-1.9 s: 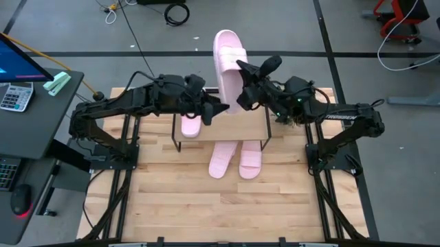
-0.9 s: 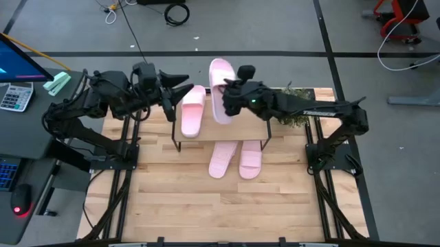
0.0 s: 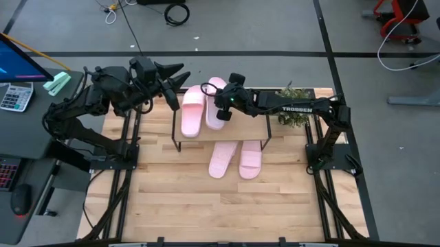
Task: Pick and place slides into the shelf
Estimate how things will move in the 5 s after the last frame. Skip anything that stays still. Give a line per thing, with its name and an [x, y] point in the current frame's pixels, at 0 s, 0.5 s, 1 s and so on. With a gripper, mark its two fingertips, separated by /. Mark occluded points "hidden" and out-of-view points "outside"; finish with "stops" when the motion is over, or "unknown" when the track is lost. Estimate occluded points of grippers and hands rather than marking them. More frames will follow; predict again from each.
pink slide sandal: [217, 104] [215, 107] [214, 110] stops
robot's right gripper: [219, 92]/[219, 92] [217, 98]/[217, 97] [212, 99]/[212, 98] [212, 99]/[212, 98] [209, 103]/[210, 100] [209, 104]/[211, 98] [208, 105]/[211, 99] [204, 109]/[205, 103] [208, 113]/[208, 108] [197, 114]/[197, 113] [193, 105]/[194, 104]

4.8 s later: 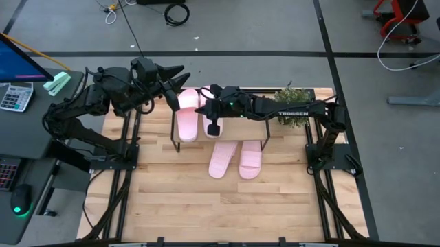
robot's left gripper: [185, 66]/[191, 73] [181, 87]/[186, 92] [190, 114]/[192, 117] [190, 111]/[191, 112] [184, 110]/[184, 110] [187, 113]/[187, 113] [186, 109]/[187, 110] [186, 108]/[186, 108] [186, 107]/[187, 109] [185, 107]/[186, 110] [208, 125]/[210, 128]
robot's right gripper: [195, 111]/[195, 110] [215, 100]/[215, 99] [224, 89]/[224, 89] [227, 93]/[227, 93] [226, 95]/[226, 95] [226, 95]/[226, 95] [226, 95]/[226, 95] [226, 95]/[226, 95] [226, 96]/[226, 96] [241, 101]/[241, 101] [265, 112]/[265, 111]

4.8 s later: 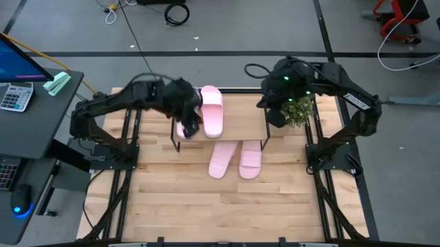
robot's left gripper: [201, 119]/[202, 122] [211, 134]/[213, 137] [220, 157]/[222, 160] [219, 178]/[221, 181] [215, 190]/[217, 194] [215, 194]/[216, 196] [214, 183]/[217, 186] [227, 171]/[234, 176] [226, 161]/[234, 165] [224, 163]/[232, 168] [216, 167]/[224, 172]
robot's right gripper: [256, 107]/[256, 106] [272, 127]/[272, 127] [271, 156]/[271, 156] [269, 166]/[269, 165] [264, 178]/[264, 177] [253, 174]/[253, 173] [251, 172]/[251, 171] [254, 171]/[254, 170] [256, 174]/[256, 172] stops

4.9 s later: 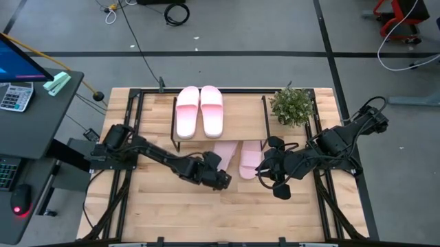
pink slide sandal: [223, 154] [223, 154] [223, 154] [223, 154] [223, 154] [223, 154] [223, 154] [223, 154] [225, 154] [226, 156] [223, 174]
robot's left gripper: [217, 167]/[225, 172] [211, 163]/[219, 167] [199, 159]/[208, 164] [196, 170]/[204, 173] [193, 170]/[200, 170] [201, 165]/[210, 166] [207, 159]/[217, 162] [211, 160]/[221, 162] [216, 161]/[224, 163] [218, 168]/[220, 168] [217, 187]/[218, 188]

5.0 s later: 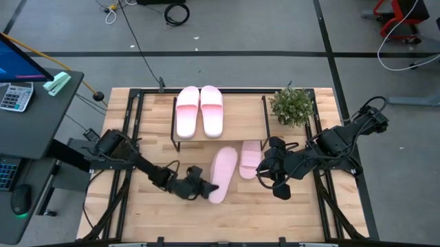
pink slide sandal: [223, 174] [225, 185] [239, 182] [247, 175] [251, 164] [253, 160] [254, 160] [256, 159] [261, 157] [264, 136] [257, 112]
robot's left gripper: [217, 187]/[218, 188] [219, 197]/[220, 199] [230, 197]/[231, 201] [237, 186]/[239, 190] [241, 173]/[242, 177] [243, 173]/[243, 177] [243, 171]/[244, 175] [243, 170]/[244, 175] [243, 166]/[245, 176] [233, 149]/[236, 159] [220, 125]/[223, 134]
robot's right gripper: [257, 176]/[256, 171] [259, 175]/[260, 170] [260, 172]/[260, 168] [272, 159]/[271, 154] [274, 153]/[271, 142] [269, 147]/[266, 135] [260, 156]/[257, 147] [260, 152]/[259, 150] [268, 152]/[267, 151] [275, 135]/[275, 133] [263, 116]/[262, 113]

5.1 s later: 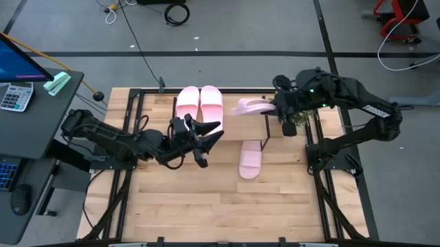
pink slide sandal: [256, 107] [251, 101] [246, 100] [238, 107] [232, 113] [233, 115] [232, 119] [230, 122] [228, 123] stops
robot's left gripper: [220, 123]/[223, 131] [217, 116]/[221, 123] [205, 103]/[210, 110] [190, 94]/[194, 101] [193, 97]/[196, 103] stops
robot's right gripper: [260, 113]/[260, 111] [251, 108]/[251, 106] [242, 106]/[242, 104] [233, 117]/[233, 115] [230, 120]/[230, 118] [232, 120]/[232, 117] [233, 126]/[232, 124] [234, 136]/[234, 133] [233, 141]/[232, 138] [233, 144]/[232, 138] [233, 150]/[232, 141]

